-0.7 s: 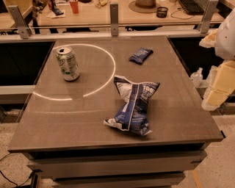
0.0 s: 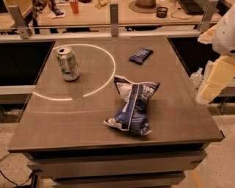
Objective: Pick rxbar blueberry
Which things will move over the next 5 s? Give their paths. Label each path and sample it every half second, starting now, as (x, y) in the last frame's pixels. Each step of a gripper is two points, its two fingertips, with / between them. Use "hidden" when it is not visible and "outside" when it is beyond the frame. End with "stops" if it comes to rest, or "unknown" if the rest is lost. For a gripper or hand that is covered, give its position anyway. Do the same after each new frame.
robot gripper: (200, 101)/(199, 40) (191, 86)/(198, 35) (182, 70)/(197, 30) (173, 61)/(194, 28) (166, 62)/(187, 32) (160, 63)/(181, 35) (156, 64)/(178, 37) (152, 64)/(175, 40) (147, 63)/(171, 42) (143, 62)/(166, 43) (139, 62)/(160, 44)

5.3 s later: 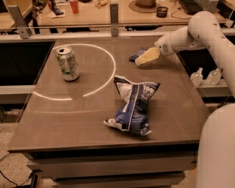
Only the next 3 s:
small blue snack bar: (141, 55) (141, 55) (141, 55) (140, 55) (140, 55) (138, 54) (137, 50)
robot gripper: (137, 63)/(157, 45) (135, 64)/(155, 46) (134, 65)/(152, 46) (133, 64)/(146, 48) (133, 62)/(140, 53) (133, 60)/(137, 53) (132, 56)/(136, 49)

